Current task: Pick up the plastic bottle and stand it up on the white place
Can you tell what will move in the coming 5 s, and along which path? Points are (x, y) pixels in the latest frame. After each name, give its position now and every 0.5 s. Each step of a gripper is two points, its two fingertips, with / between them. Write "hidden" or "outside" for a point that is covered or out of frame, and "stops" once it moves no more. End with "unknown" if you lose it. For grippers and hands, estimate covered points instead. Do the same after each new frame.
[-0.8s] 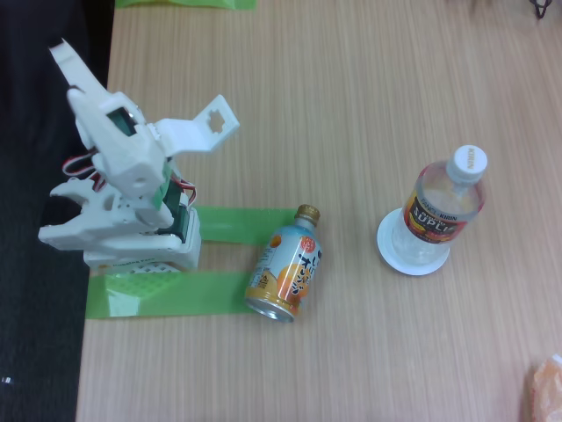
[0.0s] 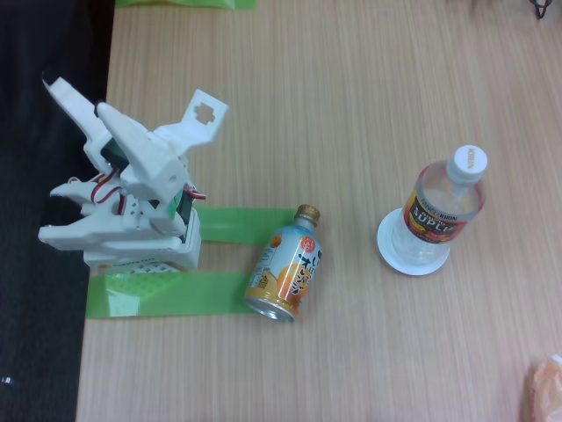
gripper: (93, 100)/(55, 71) (44, 100)/(7, 93) (38, 103)/(34, 102) (39, 104)/(39, 104) stops

